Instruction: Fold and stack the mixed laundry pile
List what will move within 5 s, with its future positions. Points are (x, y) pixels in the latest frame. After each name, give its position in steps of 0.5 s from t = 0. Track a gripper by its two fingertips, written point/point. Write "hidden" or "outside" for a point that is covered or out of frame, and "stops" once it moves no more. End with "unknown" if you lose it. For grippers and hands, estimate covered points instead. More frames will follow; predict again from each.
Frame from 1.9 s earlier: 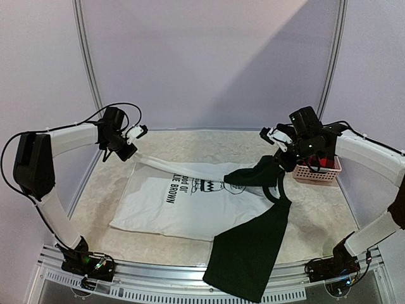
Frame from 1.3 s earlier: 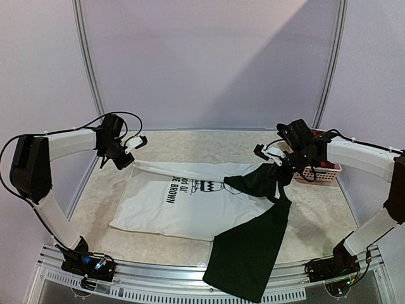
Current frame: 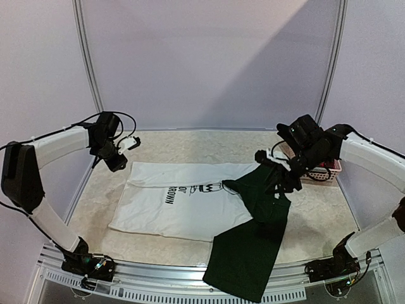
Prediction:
robot's left gripper: (119, 161)/(125, 168) (138, 158)/(143, 158) (140, 178)/(144, 178) (136, 172)/(141, 172) (136, 168)/(141, 169) (191, 167)/(199, 169) (215, 195)/(225, 195) (225, 200)/(234, 201) (220, 200)/(230, 201) (224, 206)/(231, 207) (229, 207)/(231, 207)
robot's right gripper: (265, 193)/(265, 184) (250, 190)/(255, 185) (254, 192)/(259, 189) (251, 193)/(251, 193) (228, 202)/(230, 196) (260, 170)/(265, 166) (266, 174)/(270, 172) (266, 173)/(271, 171) (271, 171)/(277, 168) (268, 215)/(269, 207) (265, 226)/(264, 216)

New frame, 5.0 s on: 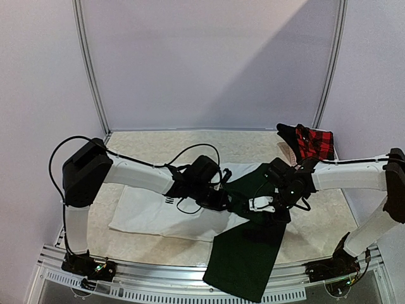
white T-shirt with dark green sleeves: (211, 218) (211, 218) (211, 218) (211, 218) (211, 218) (211, 218) (211, 218) (210, 205) (210, 196) (209, 191) (209, 191)
robot's left gripper: (230, 207)/(231, 207) (231, 208)/(231, 208) (231, 209)/(231, 209) (227, 214)/(227, 213) (216, 215)/(221, 214) (160, 166)/(166, 165) (146, 180)/(151, 179) (145, 169)/(149, 168) (147, 157)/(151, 156) (130, 129)/(138, 127) (119, 161)/(128, 163)
robot's right gripper: (265, 226)/(264, 217) (264, 227)/(263, 220) (266, 217)/(266, 217) (270, 217)/(270, 217) (275, 229)/(273, 222) (270, 170)/(271, 165) (270, 171)/(272, 169) (267, 161)/(268, 159) (263, 150)/(264, 149) (266, 137)/(272, 130) (266, 234)/(262, 221)

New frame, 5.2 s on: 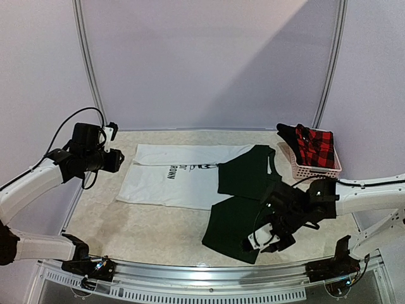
white T-shirt with dark green sleeves: (209, 191) (209, 191) (209, 191) (209, 190) (209, 190) (209, 190) (209, 189) (209, 189) (209, 182) (208, 177) (208, 173)
robot's left gripper: (114, 156)/(124, 158) (113, 159)/(123, 161) (113, 161)/(122, 164) (108, 191)/(117, 187) (110, 207)/(119, 202) (113, 202)/(119, 197) (114, 201)/(119, 196) (118, 200)/(121, 197) (119, 189)/(119, 189) (118, 171)/(118, 171) (122, 167)/(122, 167)
robot's right gripper: (262, 251)/(256, 240) (259, 263)/(252, 254) (251, 259)/(250, 258) (250, 244)/(250, 244) (251, 245)/(251, 245) (251, 245)/(251, 245) (252, 243)/(252, 243) (253, 242)/(252, 241) (259, 220)/(259, 219) (270, 188)/(270, 187) (278, 160)/(278, 159)

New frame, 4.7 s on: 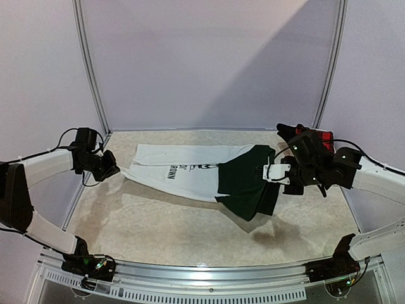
white T-shirt with dark green sleeves: (208, 175) (208, 170) (209, 168) (209, 166) (209, 165) stops
robot's left gripper: (119, 170)/(119, 170) (125, 162)/(125, 162) (127, 159)/(127, 159) (128, 160)/(128, 159) (129, 161)/(129, 161) (131, 163)/(131, 163) (129, 162)/(129, 162) (128, 163)/(128, 163) (130, 160)/(130, 159) (122, 156)/(128, 151) (130, 156)/(138, 154)
robot's right gripper: (275, 178)/(275, 178) (277, 147)/(277, 147) (276, 138)/(276, 137) (272, 131)/(272, 131) (269, 127)/(269, 127) (268, 127)/(268, 127) (265, 126)/(265, 125) (263, 124)/(263, 124) (262, 126)/(262, 126) (260, 125)/(266, 116) (269, 158)/(275, 149)

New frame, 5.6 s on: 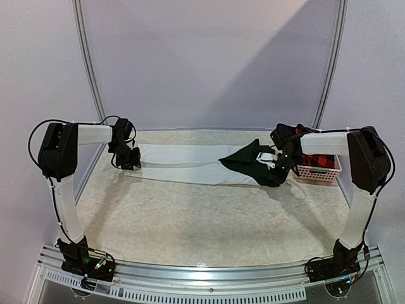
white T-shirt with dark green sleeves: (206, 164) (206, 165) (207, 179) (205, 181) (204, 183) stops
robot's left gripper: (133, 169)/(140, 167) (130, 172)/(137, 170) (123, 191)/(129, 190) (119, 201)/(126, 199) (128, 190)/(133, 189) (129, 196)/(135, 194) (129, 194)/(135, 192) (127, 193)/(133, 192) (123, 193)/(129, 192) (128, 200)/(132, 199) (135, 189)/(140, 189)
robot's right gripper: (270, 182)/(274, 173) (272, 183)/(273, 181) (280, 196)/(281, 194) (287, 198)/(288, 191) (267, 169)/(270, 162) (247, 176)/(249, 171) (249, 179)/(250, 175) (242, 162)/(242, 161) (232, 154)/(237, 146) (258, 184)/(262, 177) (259, 187)/(263, 180)

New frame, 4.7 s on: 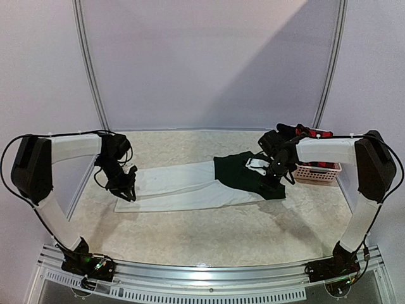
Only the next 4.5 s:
white T-shirt with dark green sleeves: (203, 184) (203, 184) (203, 184) (203, 184) (203, 184) (201, 186) (197, 187) (193, 189) stops
robot's left gripper: (131, 200)/(136, 200) (125, 174)/(130, 174) (142, 184)/(150, 189) (137, 202)/(141, 213) (143, 213)/(143, 214) (144, 217)/(144, 217) (154, 224)/(154, 224) (197, 229)/(200, 238) (169, 231)/(177, 241) (175, 242)/(175, 242)
robot's right gripper: (260, 189)/(264, 182) (260, 187)/(264, 180) (265, 179)/(269, 172) (271, 180)/(275, 172) (273, 191)/(278, 182) (275, 206)/(276, 195) (262, 171)/(263, 166) (260, 161)/(262, 152) (264, 155)/(272, 146) (247, 165)/(258, 164)

